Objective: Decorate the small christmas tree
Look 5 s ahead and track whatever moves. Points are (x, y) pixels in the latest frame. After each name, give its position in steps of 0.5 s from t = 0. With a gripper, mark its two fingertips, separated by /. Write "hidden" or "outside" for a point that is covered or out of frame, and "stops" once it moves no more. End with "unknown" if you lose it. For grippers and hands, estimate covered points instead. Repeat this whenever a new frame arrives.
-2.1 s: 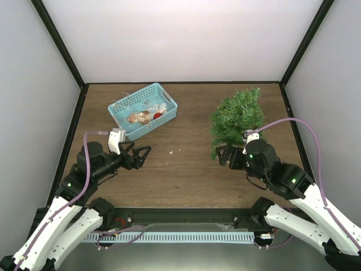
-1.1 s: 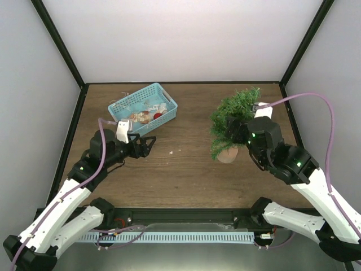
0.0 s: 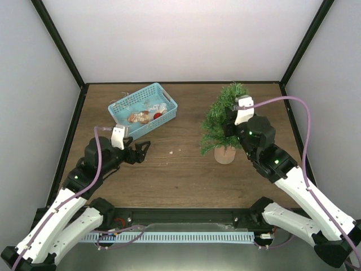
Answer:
small potted christmas tree: (226, 124) (206, 126) (197, 128) stops
string lights with clear battery box: (137, 107) (137, 107) (137, 107) (137, 107) (137, 107) (137, 107) (137, 107) (136, 105) (131, 97) (117, 78) (111, 73)
robot's left gripper: (133, 138)/(150, 143) (131, 138)/(149, 142) (131, 138)/(148, 142) (128, 139)/(146, 140) (122, 118)/(138, 116) (118, 109)/(128, 104) (123, 108)/(131, 104) (129, 106)/(129, 105) (115, 67)/(116, 67) (104, 44)/(105, 44) (94, 39)/(95, 40)
robot's right gripper: (227, 107)/(231, 106) (207, 108)/(208, 107) (200, 111)/(203, 109) (203, 121)/(213, 114) (220, 136)/(238, 128) (232, 142)/(252, 132) (233, 142)/(253, 133) (233, 140)/(253, 131) (234, 140)/(254, 129) (251, 138)/(269, 120) (235, 142)/(249, 121)

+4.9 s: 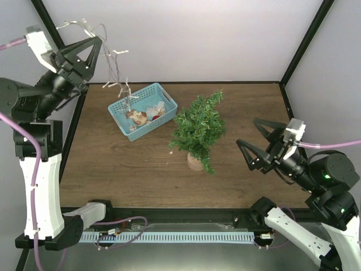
small potted christmas tree: (198, 130) (198, 130) (198, 130) (198, 130) (198, 130) (198, 130) (198, 133) (199, 137) (199, 140) stops
string lights with clear battery box: (112, 70) (106, 90) (143, 135) (139, 149) (136, 156) (134, 158) stops
robot's left gripper: (96, 39)/(97, 39) (86, 45)/(86, 45) (122, 83)/(122, 83) (116, 101)/(117, 101) (110, 115)/(111, 115) (109, 119)/(110, 119) (109, 123)/(110, 123) stops
robot's right gripper: (238, 140)/(254, 120) (226, 141)/(237, 124) (218, 144)/(225, 133) (213, 143)/(218, 138) (208, 135)/(213, 132) (167, 170)/(173, 164) (152, 183)/(159, 177) (157, 188)/(163, 183) (160, 186)/(166, 182) (162, 186)/(165, 184) (161, 190)/(161, 190)

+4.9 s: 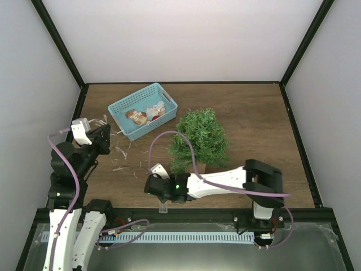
string lights with clear battery box: (132, 159) (137, 165) (141, 170) (139, 166) (136, 163) (135, 161) (135, 161) (135, 161) (134, 161) (133, 160) (136, 153)
robot's left gripper: (108, 125)/(110, 125) (110, 125)/(113, 125) (114, 127)/(120, 127) (113, 126)/(113, 125) (106, 122)/(107, 122) (106, 123)/(107, 123) (106, 123)/(107, 123) (107, 124)/(108, 124) (107, 124)/(108, 124) (106, 123)/(106, 123) (106, 116)/(106, 116)
robot's right gripper: (163, 185)/(163, 185) (168, 199)/(168, 199) (161, 150)/(161, 150) (153, 174)/(156, 170) (165, 184)/(170, 182) (168, 184)/(174, 182) (171, 184)/(177, 183) (168, 184)/(174, 183) (168, 183)/(168, 183) (152, 179)/(152, 179) (145, 135)/(146, 135)

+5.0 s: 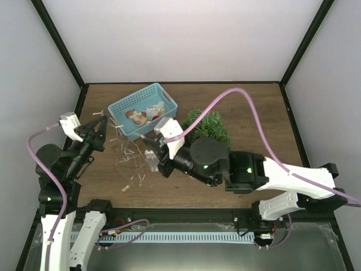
string lights with clear battery box: (134, 154) (153, 133) (165, 128) (192, 127) (209, 129) (213, 137) (214, 142) (214, 144) (211, 144) (207, 145) (206, 146)
robot's left gripper: (106, 116)/(107, 116) (115, 107)/(115, 107) (117, 107)/(126, 106) (126, 132)/(134, 128) (150, 155)/(156, 153) (161, 170)/(169, 169) (163, 175)/(171, 174) (164, 177)/(169, 177) (164, 171)/(165, 171) (158, 120)/(159, 120) (151, 118)/(161, 118)
robot's right gripper: (145, 139)/(145, 139) (189, 49)/(189, 49) outside outside (313, 3)/(313, 3) (295, 35)/(295, 35) (273, 100)/(273, 100) (261, 119)/(263, 119) (258, 118)/(268, 121) (262, 72)/(277, 72) (249, 76)/(263, 72)

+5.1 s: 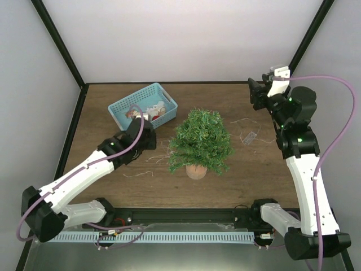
string lights with clear battery box: (206, 146) (206, 146) (206, 146) (206, 146) (206, 141) (208, 127) (211, 118) (214, 117) (217, 114) (221, 111) (219, 113)
robot's left gripper: (146, 134)/(156, 134) (160, 148)/(167, 152) (163, 156)/(169, 161) (165, 157)/(165, 157) (162, 123)/(163, 124) (166, 67)/(166, 68) (181, 54)/(182, 55) (187, 49)/(188, 49) (187, 51)/(188, 51) (175, 54)/(175, 55) (181, 54)/(182, 55)
robot's right gripper: (250, 80)/(263, 76) (254, 80)/(268, 75) (255, 80)/(269, 76) (255, 80)/(269, 76) (252, 79)/(265, 74) (230, 70)/(241, 61) (202, 75)/(208, 60) (191, 86)/(195, 72) (189, 79)/(190, 78) (212, 74)/(215, 70) (204, 98)/(210, 91)

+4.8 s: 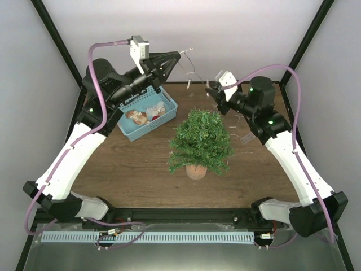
small potted christmas tree: (200, 143) (200, 143) (200, 143) (196, 145) stops
string lights with clear battery box: (221, 113) (215, 113) (210, 112) (208, 112) (208, 111) (213, 101) (222, 99) (230, 107) (231, 113) (220, 117) (208, 122)
robot's left gripper: (177, 53)/(178, 54) (183, 49)/(184, 49) (185, 41)/(185, 41) (186, 37)/(186, 38) (187, 38)/(187, 38) (185, 47)/(185, 48) (154, 52)/(154, 53) (137, 78)/(138, 79) (133, 82)/(134, 83) (111, 63)/(112, 63) (114, 40)/(115, 40)
robot's right gripper: (207, 89)/(210, 85) (209, 101)/(218, 94) (227, 121)/(237, 116) (216, 127)/(226, 120) (213, 132)/(221, 125) (233, 105)/(233, 105) (272, 69)/(272, 69) (299, 61)/(299, 61) (325, 46)/(325, 46) (317, 52)/(317, 52) (307, 79)/(310, 80)

